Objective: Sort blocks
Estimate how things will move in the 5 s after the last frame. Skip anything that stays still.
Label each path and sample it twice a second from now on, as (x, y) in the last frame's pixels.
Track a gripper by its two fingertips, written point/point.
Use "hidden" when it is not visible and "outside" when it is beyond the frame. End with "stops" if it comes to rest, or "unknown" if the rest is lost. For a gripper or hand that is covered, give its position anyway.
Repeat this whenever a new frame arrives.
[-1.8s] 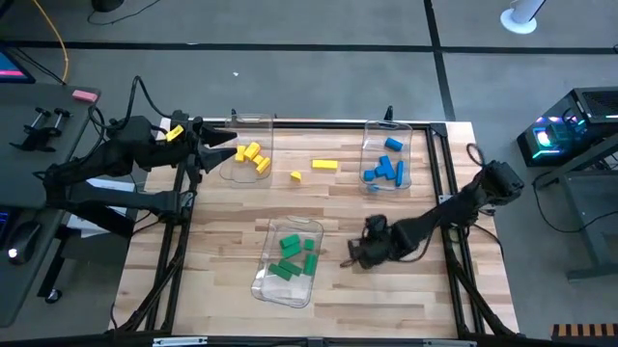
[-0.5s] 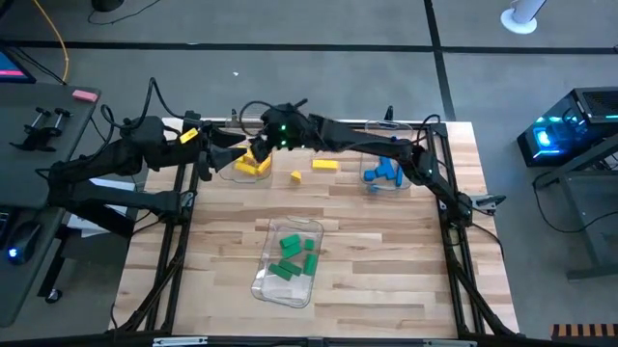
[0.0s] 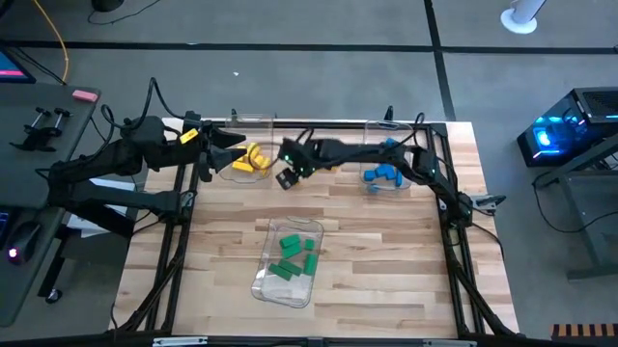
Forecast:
long yellow block: (324, 164) hidden hidden hidden hidden (324, 164) (324, 164) (324, 164) (320, 161) (298, 148) (256, 159)
robot's right gripper: (289, 176)/(299, 169) (290, 181)/(300, 175) (293, 180)/(297, 177) (277, 155)/(277, 155) (256, 162)/(257, 161) (297, 157)/(305, 148) (320, 165)/(325, 156) (326, 173)/(330, 164) (331, 175)/(334, 169) (299, 152)/(303, 147) (257, 166)/(261, 162)

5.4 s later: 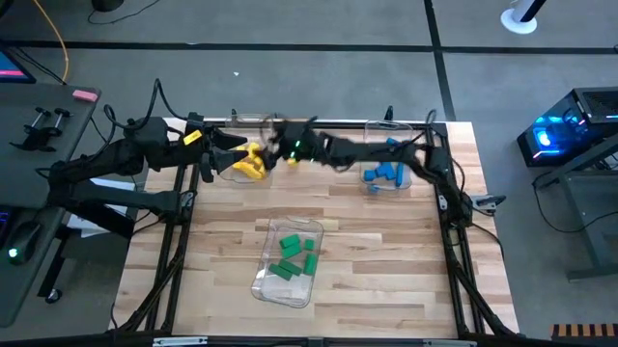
robot's left gripper: (247, 140)/(248, 151) (251, 144)/(254, 155) (259, 149)/(262, 158) (260, 149)/(263, 158) (260, 150)/(263, 160) (260, 153)/(263, 163) (260, 153)/(263, 164) (261, 147)/(267, 156) (287, 147)/(294, 155) stops
robot's right gripper: (253, 152)/(268, 141) (295, 157)/(307, 149) (286, 158)/(300, 153) (289, 163)/(303, 160) (294, 160)/(303, 158) (294, 159)/(294, 159) (306, 170)/(306, 170) (308, 155)/(308, 155) (339, 118)/(339, 118) (347, 141)/(347, 141) (343, 156)/(343, 156)

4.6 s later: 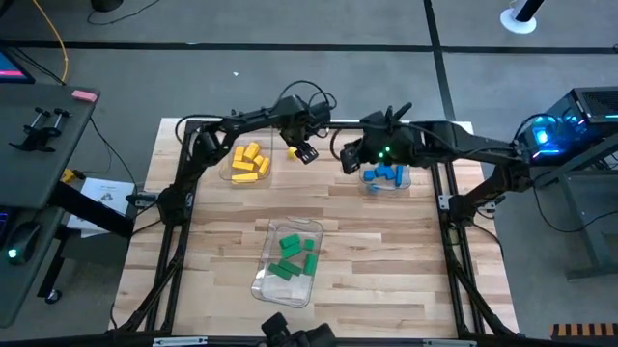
small yellow block: (293, 152) (292, 152) (295, 154) (292, 162) (288, 171) hidden hidden hidden hidden (258, 169) (258, 169)
robot's left gripper: (291, 145)/(298, 154) (289, 144)/(297, 151) (292, 149)/(301, 155) (294, 155)/(301, 160) (289, 165)/(291, 167) (294, 135)/(297, 138) (261, 116)/(265, 119) (247, 150)/(251, 153) (248, 145)/(256, 151) (262, 164)/(265, 171) (253, 174)/(251, 183)
robot's right gripper: (346, 146)/(346, 146) (343, 158)/(343, 158) (343, 158)/(343, 158) (343, 158)/(343, 158) (343, 158)/(343, 158) (343, 154)/(343, 154) (341, 153)/(341, 153) (341, 153)/(341, 153) (340, 154)/(340, 154) (360, 176)/(360, 176) (376, 196)/(376, 196)

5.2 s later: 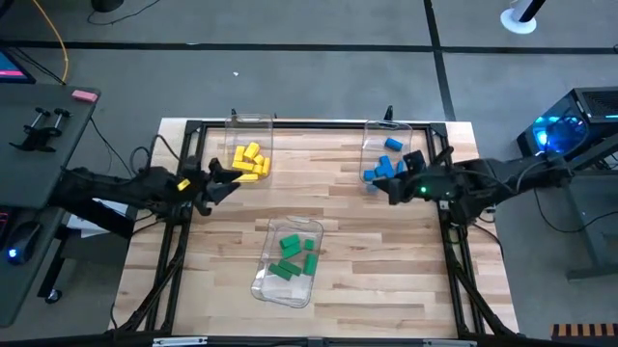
robot's right gripper: (373, 184)/(373, 184) (367, 180)/(367, 180) (378, 198)/(378, 198) (374, 209)/(374, 209) (381, 216)/(381, 216) (383, 230)/(383, 230) (389, 215)/(389, 215) stops

